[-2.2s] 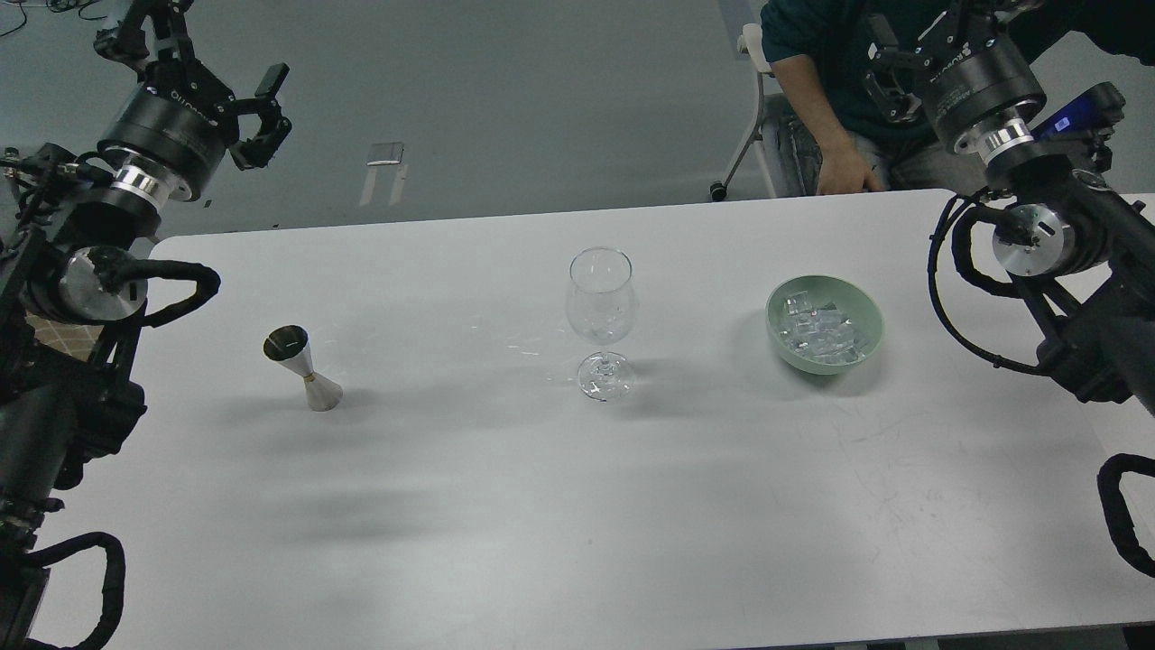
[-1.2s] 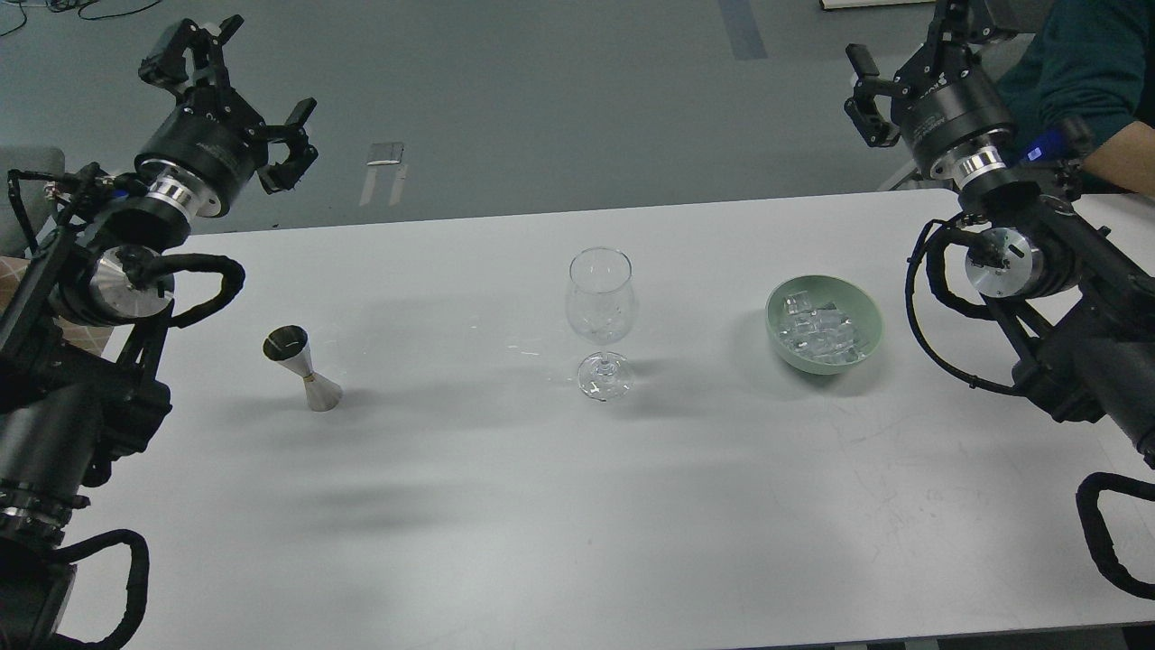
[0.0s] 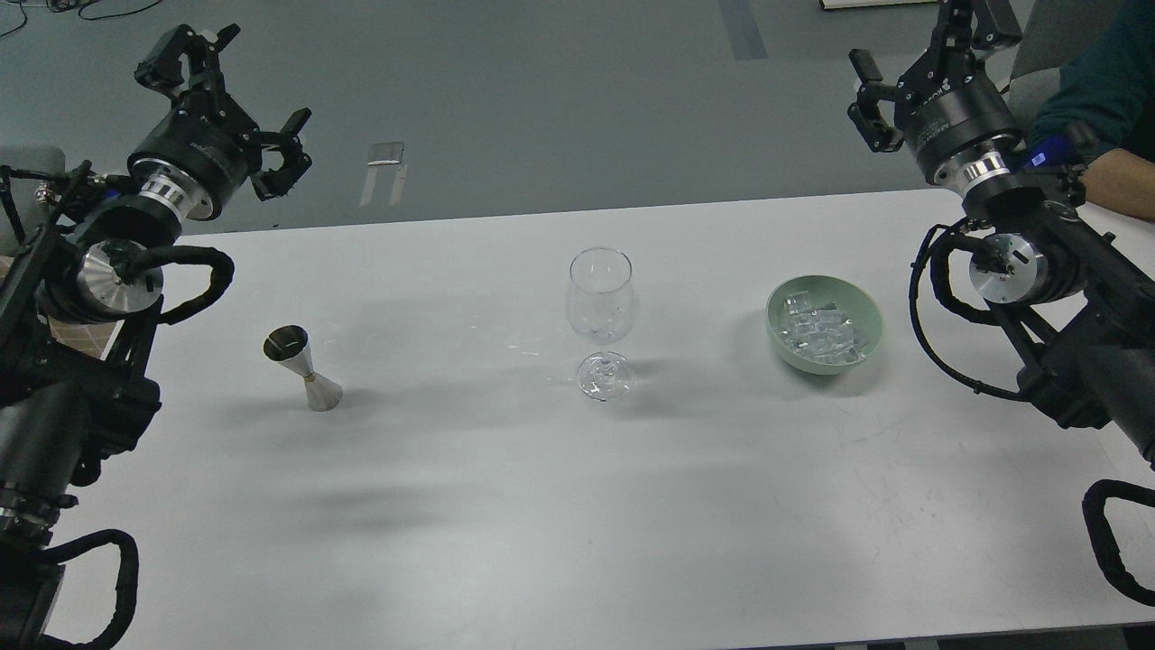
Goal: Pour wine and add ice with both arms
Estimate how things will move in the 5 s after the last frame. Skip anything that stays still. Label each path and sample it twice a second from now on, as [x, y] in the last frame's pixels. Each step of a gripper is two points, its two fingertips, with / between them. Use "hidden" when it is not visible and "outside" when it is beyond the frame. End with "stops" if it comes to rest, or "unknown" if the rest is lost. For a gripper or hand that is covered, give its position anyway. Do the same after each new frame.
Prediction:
robot's left gripper: [230, 29]/[299, 106] [281, 19]/[339, 103] [191, 41]/[278, 121] [111, 221]/[213, 265] [138, 368]/[234, 407] [209, 403]/[290, 439] [233, 378]/[308, 413] [239, 360]/[313, 393] [269, 343]/[339, 377] [282, 344]/[342, 373] [289, 343]/[327, 359]
robot's right gripper: outside/[861, 51] outside/[862, 48] outside/[863, 50] outside/[861, 61] outside/[860, 64] outside/[855, 66] outside/[859, 75] [924, 8]/[860, 84] [923, 20]/[860, 95] [922, 29]/[859, 103] [919, 36]/[857, 110]

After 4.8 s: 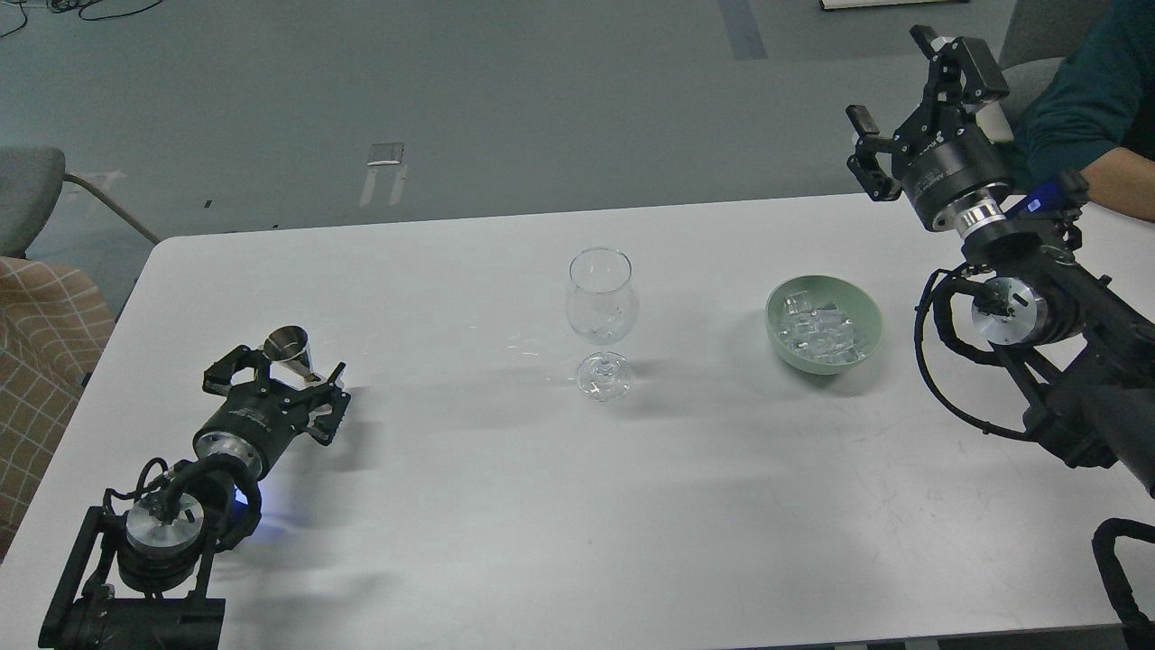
steel jigger: [303, 367] [296, 363] [300, 360] [305, 343] [310, 303] [345, 251] [402, 231] [450, 228] [489, 231] [514, 235] [526, 235]
robot's left gripper: [291, 340]/[334, 360] [290, 345]/[321, 358] [296, 345]/[310, 350] [311, 338]/[316, 340] [312, 292]/[312, 292] [356, 242]/[356, 242] [416, 221]/[416, 221] [462, 220]/[462, 220] [505, 224]/[505, 224] [528, 224]/[528, 224] [545, 232]/[545, 232]
robot's right gripper: [919, 33]/[857, 107] [920, 39]/[858, 112] [919, 42]/[857, 115] [919, 44]/[857, 117] [919, 44]/[857, 117] [916, 50]/[855, 122] [914, 56]/[853, 127] [912, 58]/[851, 129] [905, 65]/[845, 135] stops

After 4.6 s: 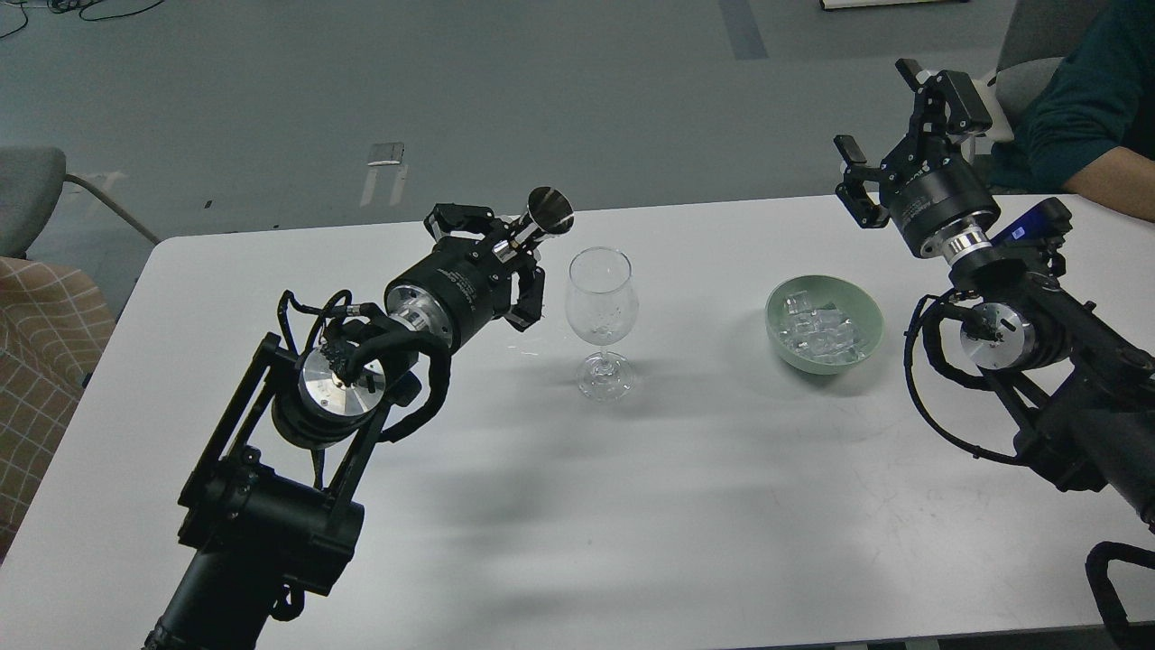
steel jigger: [520, 235] [528, 235] [534, 234] [536, 230] [545, 227] [553, 225] [557, 223] [553, 217] [546, 200] [539, 180] [532, 163]
robot's left gripper: [537, 227]/[537, 227] [545, 231]/[545, 231] [547, 225]/[547, 225] [545, 219]/[545, 219] [557, 220]/[557, 220] [562, 215]/[562, 215] [567, 208]/[567, 208] [561, 201]/[561, 201] [550, 180]/[550, 180] [549, 153]/[549, 153] [536, 136]/[536, 136]

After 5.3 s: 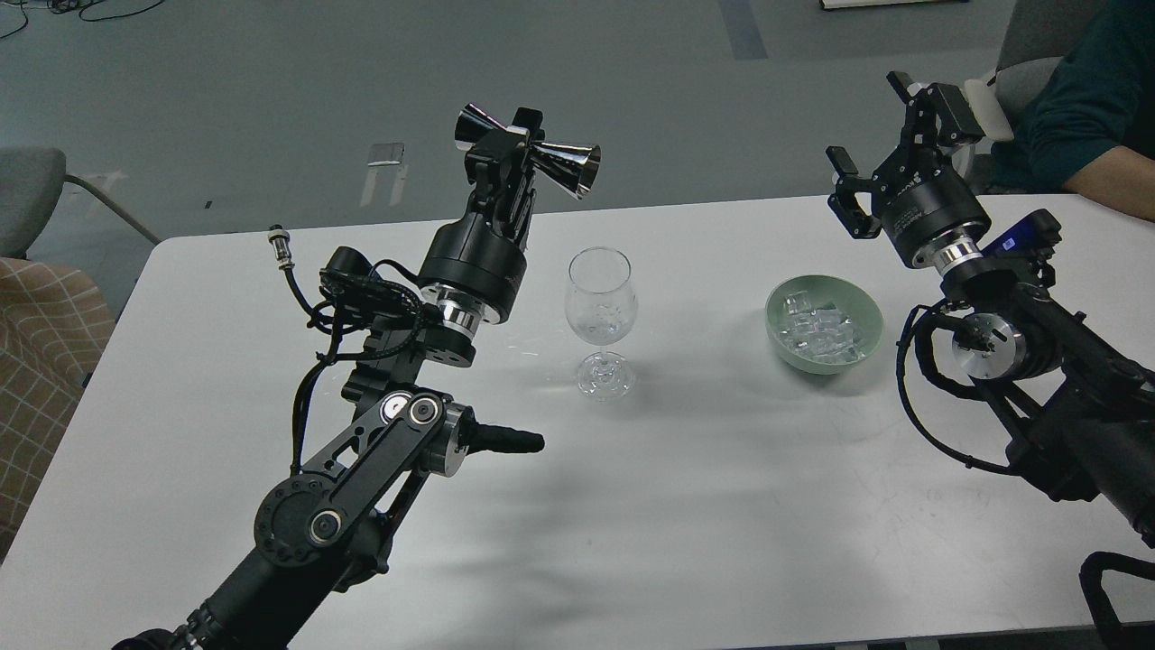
steel jigger: [529, 152] [519, 158] [452, 175] [339, 236] [286, 284] [283, 322] [288, 341] [290, 347] stops
robot's left gripper: [532, 121]/[532, 121] [544, 108]/[544, 108] [449, 159]/[449, 159] [328, 225]/[328, 225] [263, 272]/[285, 275] [268, 310]/[299, 314] [268, 319]/[303, 324] [267, 321]/[306, 326] [265, 322]/[311, 328] [249, 326]/[327, 337] [244, 351]/[322, 361]

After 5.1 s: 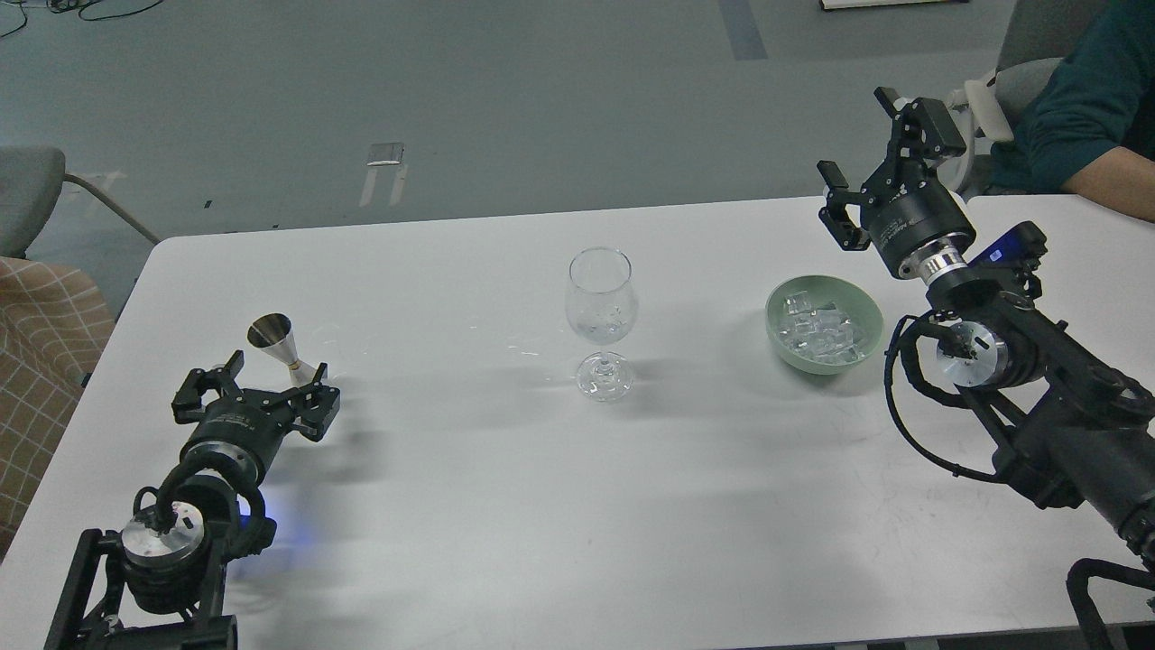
clear ice cube: [823, 318] [823, 318] [823, 318] [823, 318] [823, 318] [823, 318] [823, 318] [823, 318] [823, 318] [826, 316] [814, 292]
robot's left gripper: [241, 355]/[319, 365] [148, 364]/[237, 376] outside/[38, 314] outside/[73, 105] [73, 13]/[173, 91] [94, 19]/[193, 95] stops
robot's right gripper: [882, 95]/[826, 162] [884, 95]/[829, 162] [886, 90]/[832, 158] [858, 100]/[843, 166] [832, 261]/[882, 259] [829, 324]/[881, 313] [821, 322]/[863, 312] [804, 323]/[844, 310] [804, 329]/[836, 316] [816, 327]/[832, 321] [818, 309]/[822, 307]

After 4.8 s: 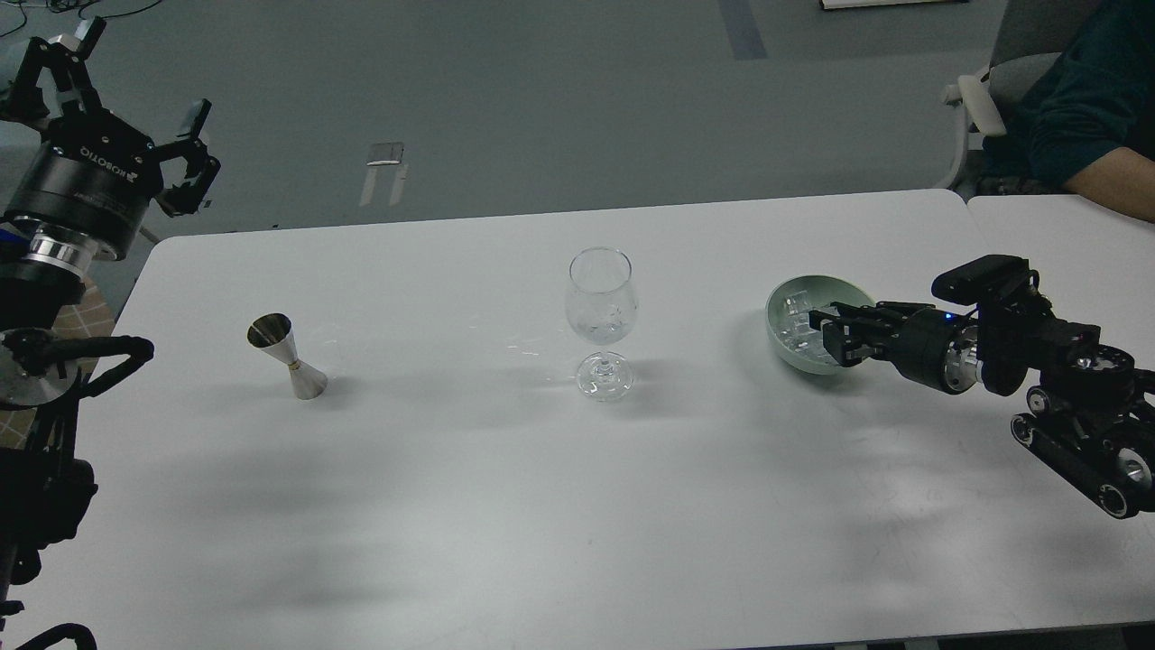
clear ice cube: [825, 314] [789, 242] [708, 206] [648, 219] [619, 235] [605, 242] [598, 246] [597, 249] [599, 292] [601, 323] [601, 323]
robot's right gripper: [819, 322]/[824, 321] [809, 248]/[813, 246] [712, 210]/[716, 205] [630, 249]/[633, 244] [614, 241]/[617, 236] [595, 250]/[599, 243] [600, 262]/[605, 253] [588, 272]/[600, 249] [587, 276]/[606, 239] [590, 163]/[638, 107] outside

